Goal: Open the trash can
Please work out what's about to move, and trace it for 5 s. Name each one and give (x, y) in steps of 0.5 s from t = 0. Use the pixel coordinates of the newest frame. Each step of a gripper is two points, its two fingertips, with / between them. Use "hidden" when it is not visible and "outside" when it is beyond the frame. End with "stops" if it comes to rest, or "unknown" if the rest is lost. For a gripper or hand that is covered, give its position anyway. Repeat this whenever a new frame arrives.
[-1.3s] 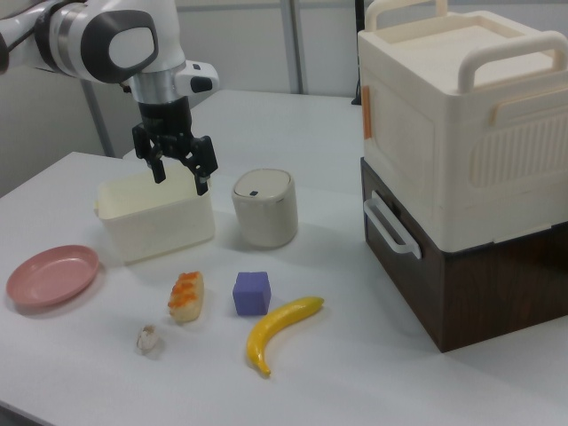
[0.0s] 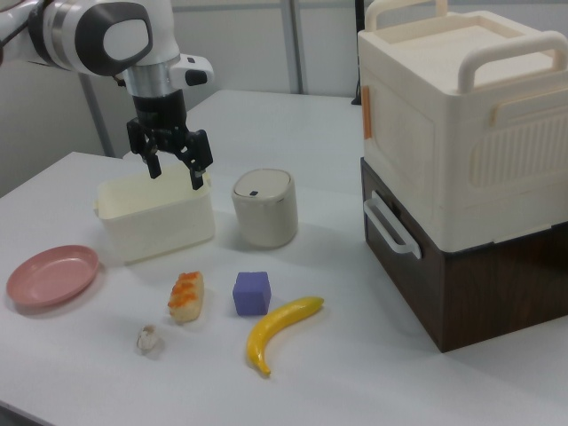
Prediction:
gripper: (200, 186)/(162, 177) (200, 186)/(161, 176) (200, 186)/(161, 176) (200, 187)/(161, 177) (211, 181)/(174, 171) (229, 166)/(210, 162) (236, 163)/(236, 163) (254, 174)/(254, 174) (258, 183)/(258, 182) stops

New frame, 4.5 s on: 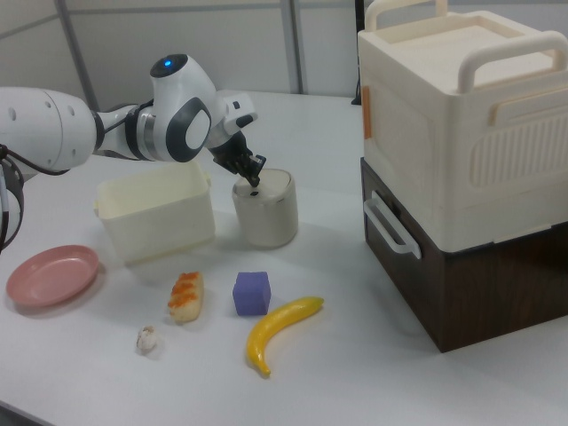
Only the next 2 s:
gripper: (258, 183)/(258, 183) (260, 180)/(260, 180) (260, 180)/(260, 180) (251, 172)/(248, 172) (236, 165)/(206, 158)

